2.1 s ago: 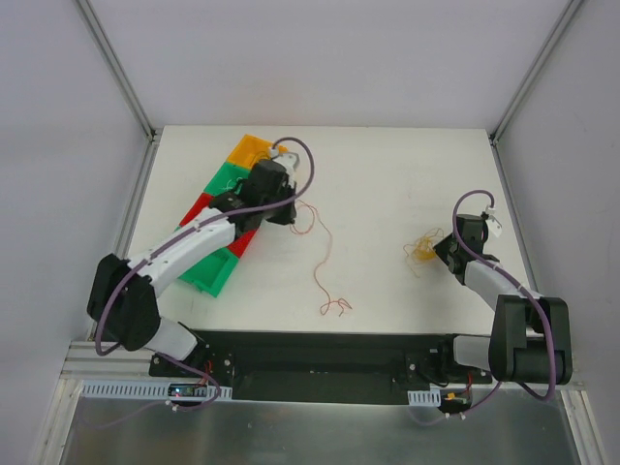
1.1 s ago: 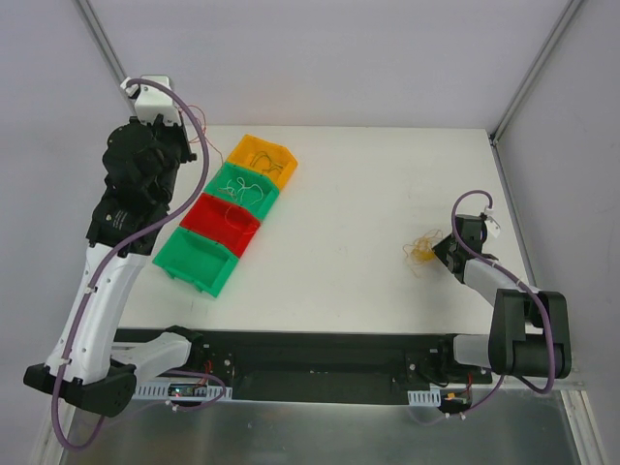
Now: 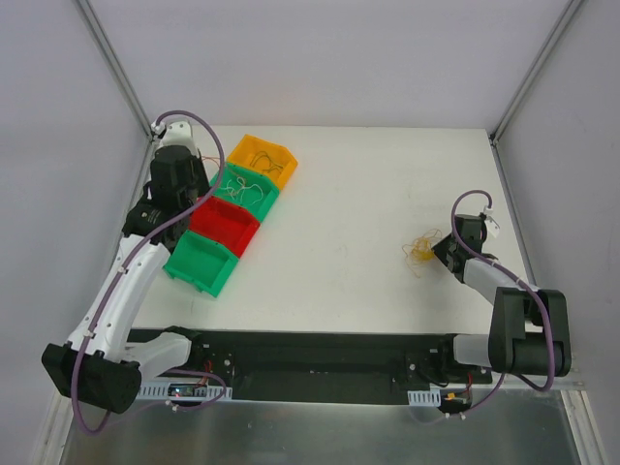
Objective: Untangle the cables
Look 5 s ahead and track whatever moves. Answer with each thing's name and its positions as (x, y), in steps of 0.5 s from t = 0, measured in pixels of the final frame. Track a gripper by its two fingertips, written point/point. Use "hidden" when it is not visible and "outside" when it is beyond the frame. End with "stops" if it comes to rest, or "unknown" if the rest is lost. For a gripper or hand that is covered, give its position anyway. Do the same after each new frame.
red-orange cable: (204, 177) (206, 201) (209, 204) (215, 212) (225, 217) (223, 218) (219, 224) stops
thin yellow cable: (421, 251) (421, 251) (421, 251) (421, 251) (421, 251) (421, 251) (421, 251) (421, 251) (420, 251) (388, 249) (380, 245)
long yellow cable: (422, 250) (422, 250) (422, 250) (422, 250) (422, 250) (422, 250) (422, 250) (422, 250) (421, 248) (391, 245) (382, 240)
thin pale orange cable: (421, 249) (421, 249) (421, 249) (421, 249) (421, 249) (421, 249) (421, 249) (421, 249) (420, 248) (390, 245) (381, 240)
robot's left gripper: (199, 170)/(199, 170) (194, 198)/(194, 198) (184, 212)/(184, 212) (194, 220)/(194, 220) (213, 214)/(213, 214) (192, 219)/(192, 219) (193, 222)/(193, 222) (183, 217)/(206, 214) (215, 210)/(233, 208) (317, 225)/(330, 232) (354, 232)/(366, 238)
robot's right gripper: (439, 249)/(439, 249) (439, 249)/(439, 249) (439, 249)/(439, 249) (438, 249)/(438, 249) (438, 249)/(438, 249) (438, 249)/(438, 249) (438, 248)/(438, 248) (438, 248)/(438, 248) (437, 248)/(437, 248) (402, 239)/(402, 239) (387, 235)/(387, 235)

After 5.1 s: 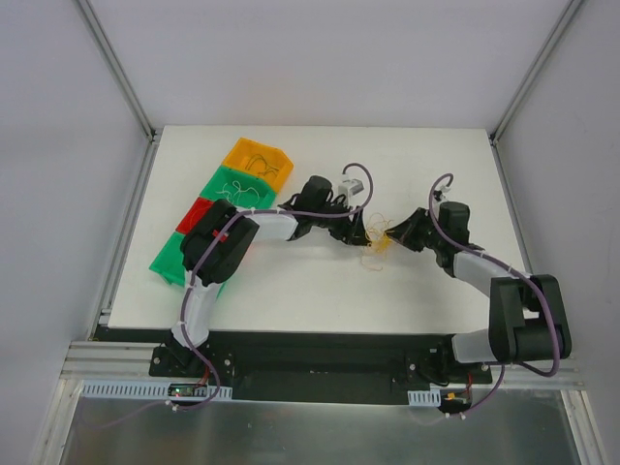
thin yellow cable: (378, 244) (379, 243) (384, 242) (331, 231) (348, 221) (395, 207) (401, 146) (349, 125) (273, 184) (203, 202) (175, 222)
long yellow cable: (380, 238) (382, 235) (395, 244) (330, 249) (350, 248) (402, 247) (409, 239) stops
thin pale orange cable: (380, 238) (382, 235) (395, 245) (329, 250) (349, 249) (402, 248) (408, 240) stops
robot's left gripper: (362, 235)/(371, 241) (367, 254)/(369, 255) (354, 245)/(354, 245) (323, 196)/(323, 196) (338, 162)/(338, 162) (380, 152)/(380, 152) (406, 81)/(406, 81) (351, 40)/(351, 40) (276, 137)/(276, 137) (180, 133)/(180, 133) (160, 156)/(160, 156)
robot's right gripper: (386, 232)/(386, 232) (391, 226)/(391, 226) (407, 234)/(408, 235) (418, 243)/(433, 252) (363, 228)/(386, 224) (373, 212)/(392, 214) (402, 223)/(410, 229) (413, 233)/(426, 245) stops

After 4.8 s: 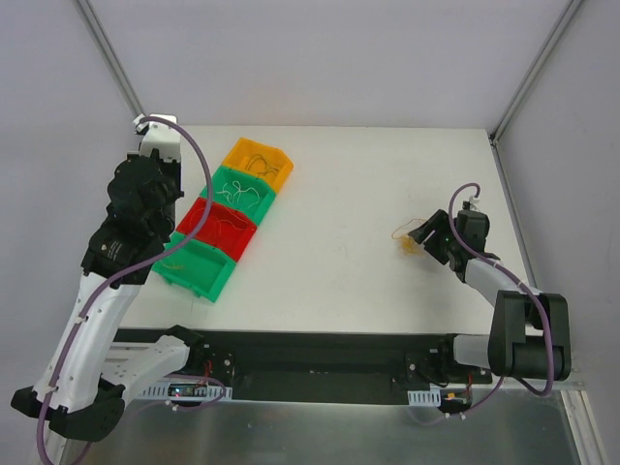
thin yellow cable: (171, 225) (182, 232) (186, 254) (183, 258) stops
long yellow cable: (410, 243) (410, 243) (410, 243) (410, 243) (409, 243) (405, 242) (391, 241) (389, 238) (390, 236) (390, 239) (384, 247)
thin pale orange cable: (409, 241) (409, 241) (409, 241) (409, 241) (409, 241) (406, 241) (393, 243) (392, 242) (393, 240) (393, 243) (386, 252)
robot's left gripper: (160, 158)/(160, 158) (153, 158)/(153, 158) (159, 224)/(159, 224) (190, 250)/(190, 250) (174, 271)/(194, 252) (199, 234)/(218, 220) (306, 238)/(318, 238) (358, 237)/(371, 237) (372, 239)/(380, 237) (374, 240)/(374, 240) (379, 229)/(379, 229)
robot's right gripper: (411, 233)/(425, 246) (411, 234)/(425, 246) (411, 234)/(425, 246) (411, 234)/(426, 247) (410, 235)/(425, 247) (402, 236)/(417, 246) (372, 233)/(375, 234) (388, 223)/(395, 226) (399, 228)/(408, 232) (394, 228)/(412, 236) (383, 236)/(400, 239)

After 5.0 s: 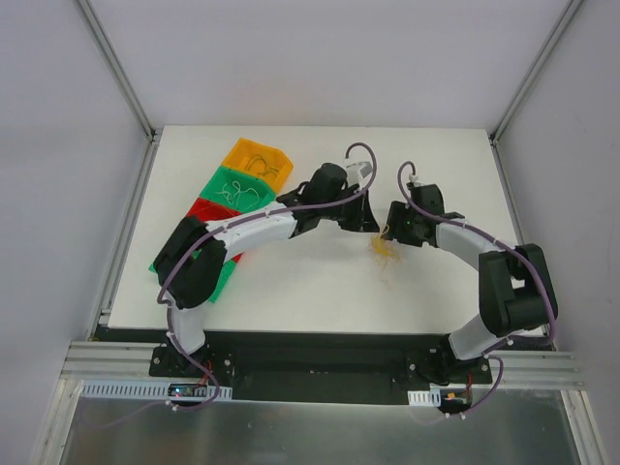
long yellow cable: (384, 247) (374, 231) (345, 197) (311, 195) (302, 197) (311, 204) (309, 230) (326, 254) (318, 265) (318, 268) (324, 260)
thin pale orange cable: (386, 253) (378, 245) (401, 236) (392, 238) (394, 241) (406, 245) (388, 260) (362, 260) (358, 261) (361, 257) (379, 235)
robot's left gripper: (379, 227)/(379, 227) (361, 193)/(361, 193) (273, 151)/(273, 151) (193, 142)/(193, 142) (165, 130)/(165, 130) (139, 123)/(139, 123) (209, 146)/(209, 146) (292, 210)/(292, 210) (297, 241)/(297, 241) (305, 257)/(307, 258) (305, 240)/(327, 252)
robot's right gripper: (384, 236)/(400, 240) (396, 242)/(404, 244) (423, 246)/(429, 248) (436, 253)/(441, 257) (453, 259)/(453, 259) (468, 266)/(468, 266) (445, 250)/(452, 258) (393, 229)/(417, 236) (341, 240)/(356, 246) (344, 248)/(344, 249) (352, 221)/(352, 221)

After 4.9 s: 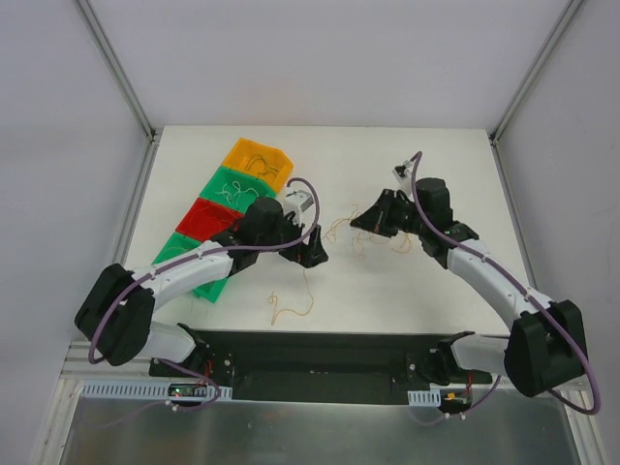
long yellow cable: (323, 263) (332, 245) (296, 237) (251, 200) (230, 197) (226, 197) (200, 222) (185, 244) (194, 261) (196, 245) (196, 237)
thin pale orange cable: (376, 237) (398, 218) (474, 233) (424, 250) (422, 257) (419, 255) stops
robot's left gripper: (305, 243)/(327, 255) (324, 240)/(324, 240) (272, 215)/(272, 215) (231, 151)/(231, 151) (219, 136)/(219, 136) (187, 138)/(187, 138) (176, 166)/(176, 166) (136, 186)/(136, 186) (163, 207)/(163, 207) (166, 179)/(166, 179) (171, 164)/(171, 164)
robot's right gripper: (352, 223)/(352, 223) (369, 204)/(369, 204) (494, 196)/(494, 196) (435, 237)/(435, 237) (424, 241)/(424, 241) (420, 238)/(420, 238) (419, 239)/(419, 239) (417, 240)/(417, 240) stops

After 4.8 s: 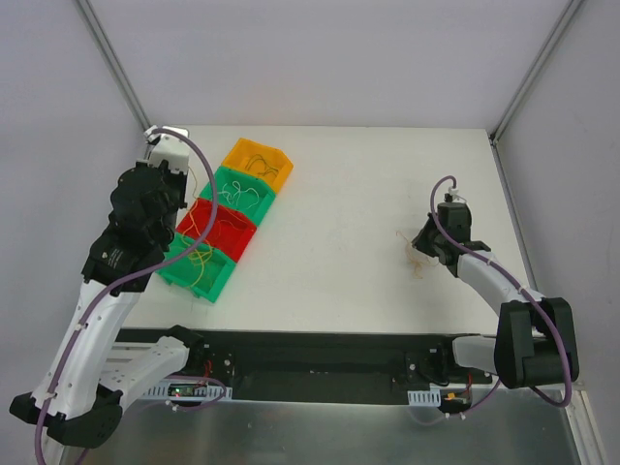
long yellow cable: (197, 240) (195, 232) (208, 239) (216, 243) (206, 239) (191, 230) (208, 224) (204, 239) (200, 251) (196, 260) (195, 265)
robot's left gripper: (168, 168)/(168, 168) (174, 158)/(174, 158) (190, 176)/(190, 176) (238, 204)/(238, 204) (205, 196)/(205, 196) (172, 165)/(172, 165) (186, 161)/(186, 161) (180, 177)/(180, 177) (161, 202)/(161, 202) (163, 231)/(163, 231) (176, 270)/(178, 268)

